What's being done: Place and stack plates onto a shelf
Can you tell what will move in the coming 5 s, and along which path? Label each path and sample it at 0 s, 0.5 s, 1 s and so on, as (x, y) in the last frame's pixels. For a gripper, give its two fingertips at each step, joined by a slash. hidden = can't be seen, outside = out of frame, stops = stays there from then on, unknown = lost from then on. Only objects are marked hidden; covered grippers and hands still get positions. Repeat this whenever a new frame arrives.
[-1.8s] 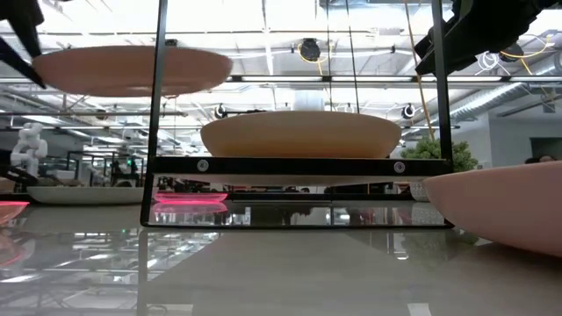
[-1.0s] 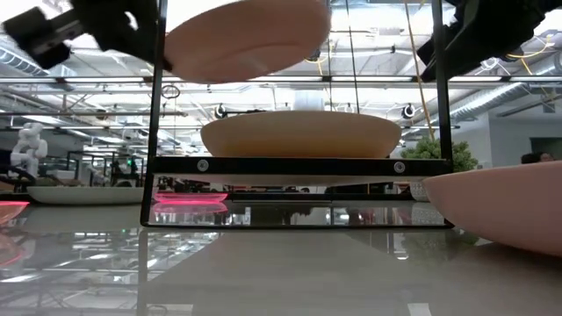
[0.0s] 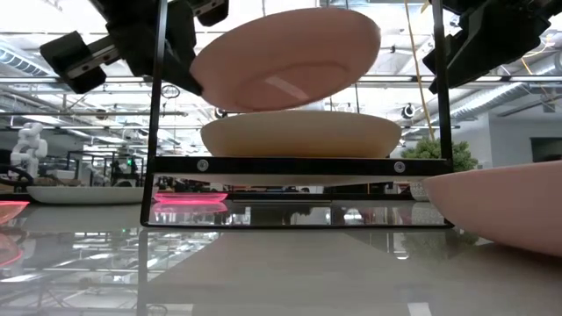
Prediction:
pink plate: (285, 60) (295, 85) (305, 110) (309, 120) stops
beige plate: (301, 135) (306, 135) (311, 134) stops
robot's left gripper: (207, 89)/(203, 92) (214, 86)/(208, 90) (226, 100)/(207, 111) (230, 104)/(211, 113) (222, 72)/(205, 76) (212, 76)/(196, 76) (215, 72)/(200, 71) stops
robot's right gripper: (441, 86)/(432, 91) (441, 86)/(432, 91) (440, 85)/(431, 91) (443, 64)/(434, 73) (526, 61)/(512, 72) outside outside outside outside outside outside

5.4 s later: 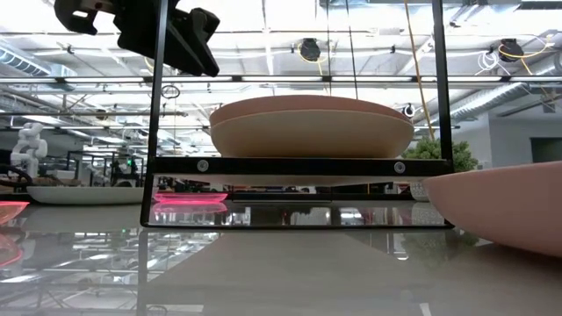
translucent orange plate: hidden hidden hidden (354, 86) (325, 87) hidden hidden hidden hidden hidden hidden
robot's left gripper: (217, 74)/(202, 73) (210, 81)/(197, 78) (191, 98)/(178, 94) (176, 105)/(166, 102) (158, 109)/(146, 107) (147, 128)/(135, 126) (156, 121)/(145, 119) (156, 121)/(144, 119) (154, 120)/(142, 118) (144, 122)/(130, 119) (71, 135)/(41, 130)
robot's right gripper: outside outside (468, 78)/(468, 78) (379, 79)/(379, 79) (340, 86)/(340, 86) (320, 125)/(320, 125) (310, 149)/(310, 149) (308, 151)/(307, 151) (310, 151)/(305, 147) (315, 131)/(310, 127) (344, 78)/(339, 78)

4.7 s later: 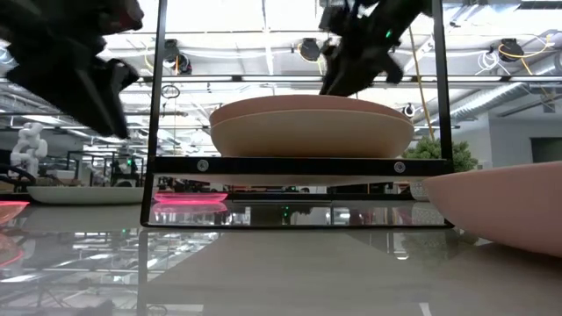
robot's left gripper: (126, 136)/(110, 134) (13, 135)/outside outside outside outside outside (49, 160)/(30, 172) (89, 162)/(85, 176) (79, 189)/(72, 203) (76, 196)/(74, 200) (81, 191)/(81, 191)
robot's right gripper: (323, 109)/(318, 106) (361, 65)/(356, 65) (379, 70)/(373, 69) (384, 64)/(377, 64) (387, 66)/(380, 66) (388, 65)/(381, 65) (388, 65)/(381, 65) (390, 68)/(383, 68) stops

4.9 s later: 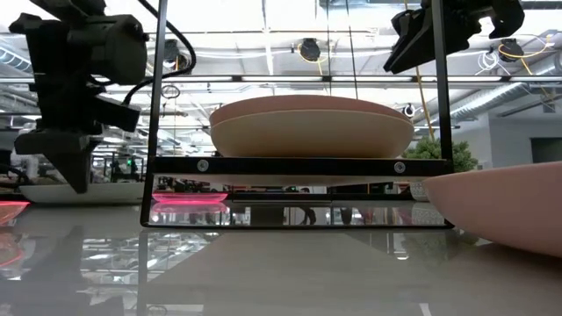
grey-green plate: (86, 193) (107, 155) (144, 116) (193, 76) (242, 37) (281, 33) (301, 58) (310, 101) (313, 109) (316, 112) (316, 112)
robot's left gripper: (83, 191)/(82, 191) (79, 162)/(78, 162) (88, 97)/(87, 97) (123, 72)/(122, 72) (174, 59)/(173, 59) (201, 71)/(200, 72) (219, 89)/(214, 92) (222, 97)/(214, 100) (226, 91)/(205, 99) (231, 99)/(205, 113) (194, 109)/(170, 116)
robot's right gripper: (392, 70)/(385, 70) (392, 70)/(385, 70) (392, 70)/(385, 71) (392, 71)/(385, 71) (392, 71)/(385, 71) (395, 59)/(388, 60) (397, 50)/(390, 52) (396, 49)/(390, 51) (404, 69)/(397, 71) (431, 100)/(425, 102) (420, 135)/(420, 135)

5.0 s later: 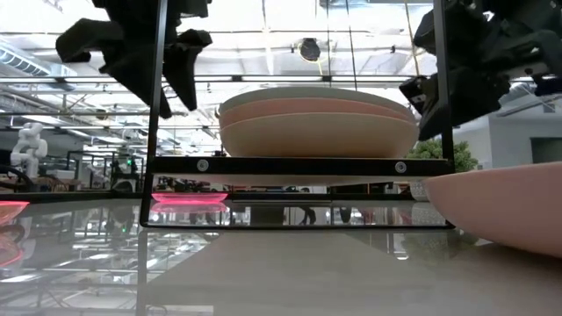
pink plate: (536, 209) (536, 209) (536, 209) (536, 209) (536, 209) (536, 209) (536, 209) (536, 209) (537, 210) (543, 207) (551, 174)
robot's left gripper: (194, 109)/(170, 116) (202, 97)/(185, 104) (204, 98)/(187, 106) (193, 108)/(177, 115) (179, 113)/(163, 119) (176, 127)/(159, 134) (181, 124)/(164, 132) (181, 124)/(165, 132) (182, 124)/(166, 131) (183, 123)/(167, 131) (189, 120)/(174, 128)
robot's right gripper: (420, 135)/(420, 135) (409, 143)/(409, 143) (420, 125)/(420, 125) (559, 34)/(559, 34) outside outside outside outside outside outside outside

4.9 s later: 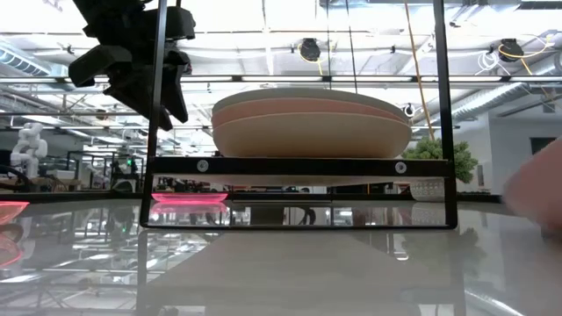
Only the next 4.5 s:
pink plate: (553, 187) (540, 121) (527, 56) (450, 7) (353, 8) (313, 47) (306, 76) (303, 102) (312, 104) (313, 103)
robot's left gripper: (187, 121)/(171, 129) (191, 122)/(177, 130) (182, 133)/(168, 141) (173, 150)/(158, 160) (176, 153)/(165, 163) (190, 148)/(183, 158) (198, 146)/(194, 155) (199, 148)/(197, 156) (199, 163)/(197, 172) (187, 176)/(184, 183)
robot's right gripper: outside outside outside outside outside (384, 39)/(384, 39) (374, 88)/(373, 88) (375, 90)/(369, 88) (384, 1)/(372, 2) outside

